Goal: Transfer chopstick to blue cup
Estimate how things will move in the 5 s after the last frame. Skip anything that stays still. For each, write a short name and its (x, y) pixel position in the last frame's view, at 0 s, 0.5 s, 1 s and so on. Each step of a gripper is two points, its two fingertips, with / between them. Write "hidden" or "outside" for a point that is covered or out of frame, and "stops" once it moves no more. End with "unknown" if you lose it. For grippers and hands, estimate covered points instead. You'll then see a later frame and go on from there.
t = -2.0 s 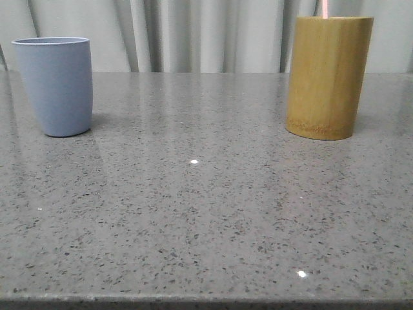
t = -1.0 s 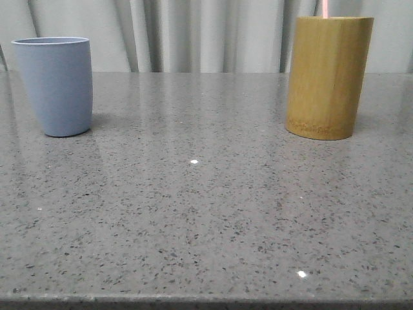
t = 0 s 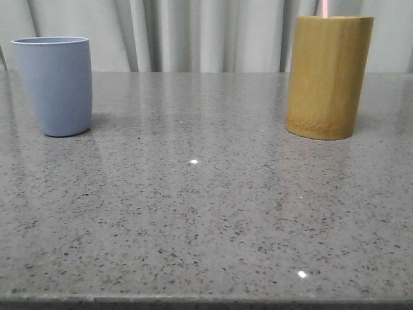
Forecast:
blue cup: (57, 87) (57, 87) (57, 87) (57, 87) (57, 87) (57, 87) (57, 87) (65, 80) (79, 70) (165, 76) (174, 80)
black gripper: outside outside outside outside outside outside (11, 68)/(45, 64) (22, 62)/(46, 59) (39, 51)/(47, 50) (132, 59)/(139, 57) (140, 65)/(147, 63)

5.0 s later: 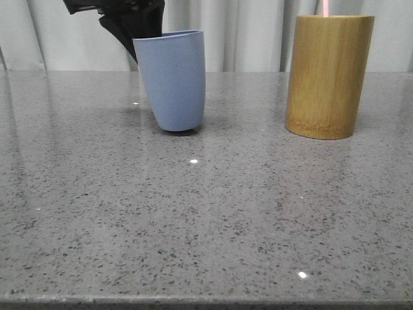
pink chopstick: (325, 39) (325, 39) (325, 39) (325, 39) (325, 39) (325, 39) (325, 39) (327, 33) (329, 24) (337, 3) hidden
black gripper: (140, 65)/(147, 63) (133, 42)/(154, 40) (128, 23)/(159, 21) outside outside outside outside outside outside outside outside

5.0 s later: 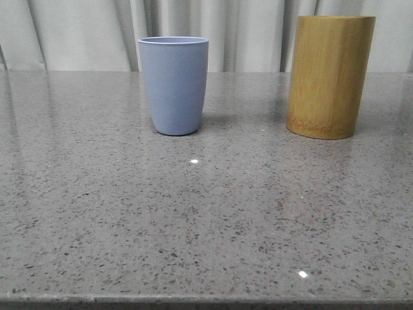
pink chopstick: hidden (170, 6) (171, 31) (159, 40) stops

